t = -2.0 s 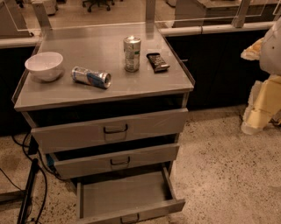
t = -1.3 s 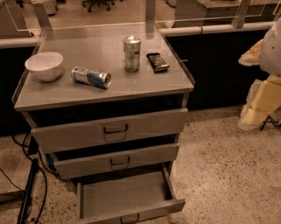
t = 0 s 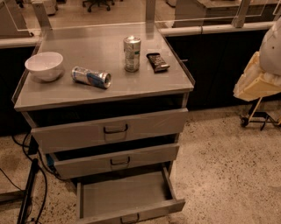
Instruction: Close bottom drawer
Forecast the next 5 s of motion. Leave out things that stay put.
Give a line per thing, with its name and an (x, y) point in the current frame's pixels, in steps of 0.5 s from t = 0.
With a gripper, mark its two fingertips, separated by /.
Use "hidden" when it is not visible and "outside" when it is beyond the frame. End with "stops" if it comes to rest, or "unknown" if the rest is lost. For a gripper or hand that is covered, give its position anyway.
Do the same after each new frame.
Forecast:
robot gripper with yellow fingers: (237, 97)/(235, 91) (228, 120)/(227, 114) (220, 143)/(218, 138) (211, 161)/(210, 156) (203, 169)/(202, 165) (195, 178)/(194, 174) (188, 193)/(187, 189) (182, 201)/(180, 197) (178, 205)/(177, 202) (176, 210)/(175, 206) (175, 211)/(174, 208)

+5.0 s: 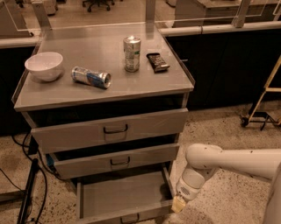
robot gripper with yellow fingers: (175, 211)/(174, 208) (173, 216)/(172, 212) (171, 220)/(169, 217) (170, 221)/(169, 218) (169, 221)/(168, 218) (168, 222)/(167, 218) (167, 222)/(166, 219) (167, 221)/(166, 217) (166, 221)/(165, 217) (164, 213)/(162, 209) (163, 211)/(162, 208)

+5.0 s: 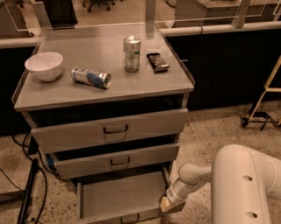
grey drawer with black handle: (125, 197) (125, 197) (125, 197) (125, 196) (124, 194) (124, 191) (123, 189) (123, 188) (123, 188) (123, 184) (122, 182)
robot gripper with yellow fingers: (163, 211)/(162, 208) (164, 214)/(163, 211) (164, 218)/(162, 214) (163, 216)/(161, 212) (163, 210)/(162, 207) (164, 205)/(162, 201) (163, 205)/(162, 201) (165, 207)/(164, 203) (166, 203)/(165, 200) (165, 198)/(164, 194) (165, 196)/(164, 192)

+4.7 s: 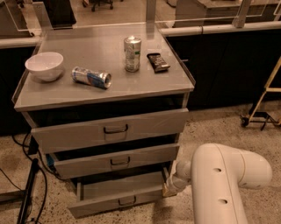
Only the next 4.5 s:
grey drawer with black handle: (122, 182) (122, 182) (122, 180) (122, 178) (121, 175) (121, 172) (120, 169) stops
robot gripper with yellow fingers: (165, 196)/(164, 193) (165, 196)/(164, 192) (165, 193)/(164, 190) (165, 190)/(164, 186) (165, 186)/(164, 183) (166, 182)/(166, 178) (168, 177)/(167, 174) (170, 175)/(169, 171) (177, 180)/(175, 177) (183, 186)/(182, 182)

